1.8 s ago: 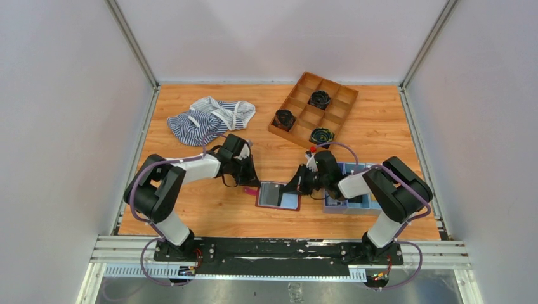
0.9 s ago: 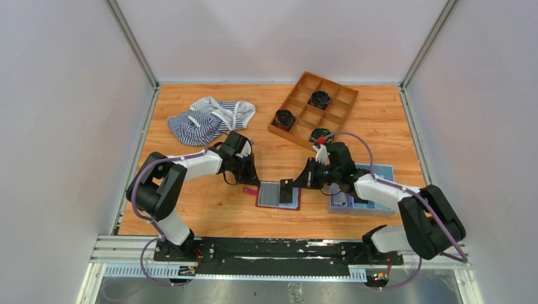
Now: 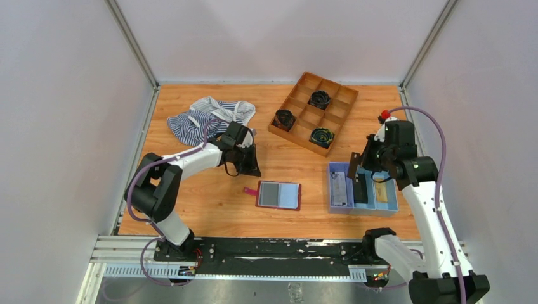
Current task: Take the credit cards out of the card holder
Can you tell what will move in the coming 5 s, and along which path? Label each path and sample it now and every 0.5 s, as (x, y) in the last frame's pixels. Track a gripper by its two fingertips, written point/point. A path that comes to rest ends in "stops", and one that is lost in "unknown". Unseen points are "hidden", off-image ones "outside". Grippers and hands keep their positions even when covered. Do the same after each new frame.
black credit card: (354, 165) (356, 175) (359, 185) stops
robot's left gripper: (261, 175)/(261, 175) (261, 175)/(261, 175) (262, 175)/(262, 175) (261, 175)/(261, 175) (257, 181)/(261, 180) (264, 187)/(268, 186) (264, 187)/(270, 186) (269, 187)/(274, 186) (281, 189)/(285, 188) (283, 188)/(287, 187) (277, 189)/(281, 188)
robot's right gripper: (358, 161)/(358, 161) (367, 174)/(367, 174) (356, 182)/(358, 183) (362, 158)/(371, 160) (291, 180)/(298, 180) (291, 189)/(298, 190) (291, 190)/(298, 190) (291, 190)/(298, 191) (288, 188)/(295, 189) (305, 183)/(313, 184) (286, 188)/(293, 189)

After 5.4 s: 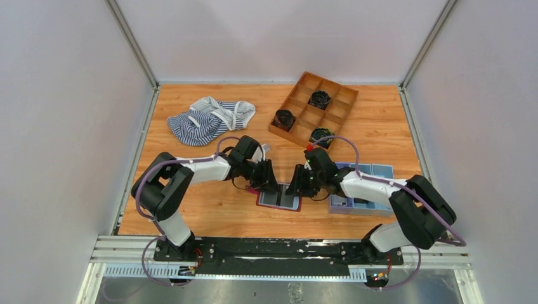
black credit card: (287, 197) (288, 197) (286, 196) (281, 194) (275, 192) (275, 183) (281, 174) (281, 171) (281, 167) (304, 164) (359, 170)
robot's left gripper: (276, 192)/(281, 191) (277, 194)/(281, 193) (280, 195)/(283, 194) (284, 195)/(284, 195) (274, 192)/(274, 192) (272, 183)/(272, 183) (278, 174)/(278, 174) (278, 172)/(278, 172) (277, 169)/(277, 169) (276, 170)/(281, 167) (277, 168)/(282, 165)
robot's right gripper: (287, 193)/(293, 194) (288, 191)/(294, 193) (290, 191)/(295, 193) (290, 191)/(295, 193) (290, 191)/(295, 193) (289, 184)/(299, 187) (282, 175)/(289, 178) (284, 171)/(285, 173) (282, 169)/(282, 169) (308, 159)/(308, 159) (359, 169)/(359, 169)

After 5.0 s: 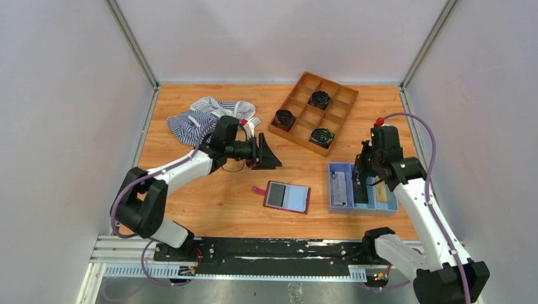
black credit card: (359, 169) (360, 182) (360, 187) stops
black credit card: (277, 195) (277, 195) (277, 195) (277, 195) (277, 195) (276, 195) (276, 195) (276, 195) (276, 195) (282, 196) (294, 192)
robot's left gripper: (277, 168)/(282, 165) (280, 169)/(286, 166) (281, 171)/(289, 168) (270, 176)/(282, 175) (268, 190)/(275, 189) (272, 193)/(277, 192) (269, 193)/(274, 193) (275, 194)/(276, 194) stops
robot's right gripper: (357, 166)/(357, 166) (361, 177)/(361, 177) (358, 177)/(367, 180) (308, 172)/(317, 173) (283, 192)/(288, 194) (281, 194)/(285, 196) (281, 194)/(284, 195) (282, 194)/(284, 195) (281, 195)/(282, 195) (289, 195)/(289, 195) (298, 193)/(298, 193)

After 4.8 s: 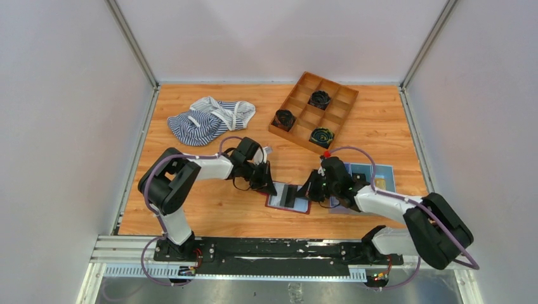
red card holder: (288, 197) (289, 197) (289, 197) (289, 197) (289, 197) (289, 197) (289, 197) (289, 197) (286, 196) (278, 195) (268, 192)
black credit card: (290, 197) (304, 183) (347, 163) (354, 171) (358, 182) (360, 188) stops
silver card with black stripe: (278, 195) (279, 196) (279, 196) (279, 196) (279, 196) (279, 196) (279, 196) (279, 195) (276, 194) (269, 192) (260, 190)
robot's left gripper: (276, 194)/(276, 194) (276, 193)/(276, 193) (274, 192)/(274, 192) (274, 192)/(274, 192) (274, 192)/(274, 192) (274, 192)/(274, 192) (267, 188)/(267, 188) (271, 189)/(274, 189) (272, 193)/(275, 193) (267, 189)/(269, 188) (269, 190)/(271, 189)
robot's right gripper: (296, 195)/(296, 195) (308, 181)/(308, 181) (352, 161)/(352, 161) (373, 170)/(373, 170) (368, 177)/(368, 177) (359, 179)/(363, 178) (331, 163)/(338, 163) (296, 193)/(301, 194) (300, 198)/(306, 199) (289, 195)/(294, 195) (282, 193)/(285, 193)

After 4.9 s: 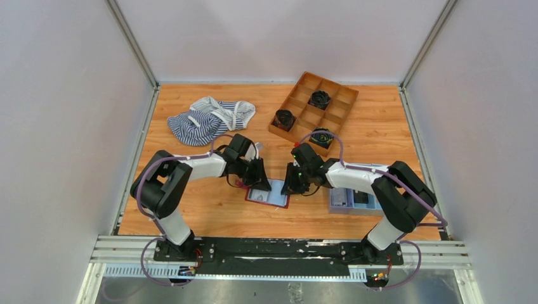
red card holder: (268, 192) (268, 192) (268, 192) (268, 192) (268, 192) (268, 192) (268, 192) (272, 193) (279, 194) (285, 195) (285, 195)
silver card with black stripe: (260, 190) (260, 190) (260, 190) (260, 190) (260, 190) (261, 190) (262, 190) (267, 191) (275, 192) (284, 194) (293, 195)
robot's left gripper: (269, 190)/(271, 189) (255, 180)/(262, 180) (253, 185)/(261, 184) (252, 187)/(261, 186) (252, 186)/(260, 186) (258, 187)/(265, 186) (259, 187)/(266, 186) (264, 185)/(270, 185) (269, 186)/(275, 185) (282, 192)/(288, 191) (292, 190)/(297, 189)
robot's right gripper: (282, 193)/(285, 193) (282, 193)/(285, 193) (282, 193)/(285, 193) (282, 193)/(285, 193) (282, 193)/(285, 193) (282, 193)/(285, 193) (282, 193)/(285, 193) (281, 193)/(284, 193) (283, 193)/(287, 193) (306, 184)/(311, 185) (312, 181)/(318, 182)

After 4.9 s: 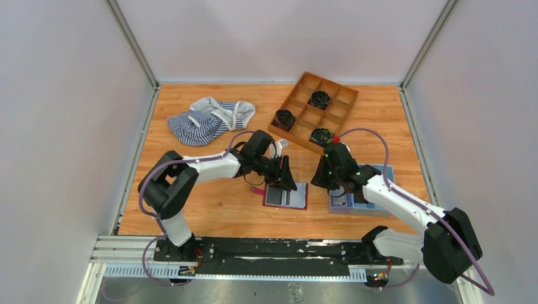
silver card with black stripe: (293, 195) (293, 195) (293, 195) (292, 195) (291, 194) (289, 194) (288, 194) (285, 193) (279, 193) (273, 192) (266, 187)
robot's left gripper: (292, 190)/(297, 189) (281, 188)/(287, 186) (278, 192)/(285, 190) (279, 192)/(285, 190) (279, 192)/(285, 190) (279, 193)/(285, 191) (282, 192)/(284, 191) (282, 193)/(282, 193) (274, 191)/(274, 191) (271, 192)/(271, 192) (262, 184)/(262, 184)
robot's right gripper: (312, 181)/(318, 183) (300, 183)/(304, 184) (298, 190)/(302, 191) (297, 188)/(301, 189) (295, 191)/(299, 192) (292, 190)/(295, 191) (291, 190)/(294, 191) (291, 190)/(294, 191) (291, 190)/(293, 191) (291, 191)/(294, 191) (295, 189)/(299, 190)

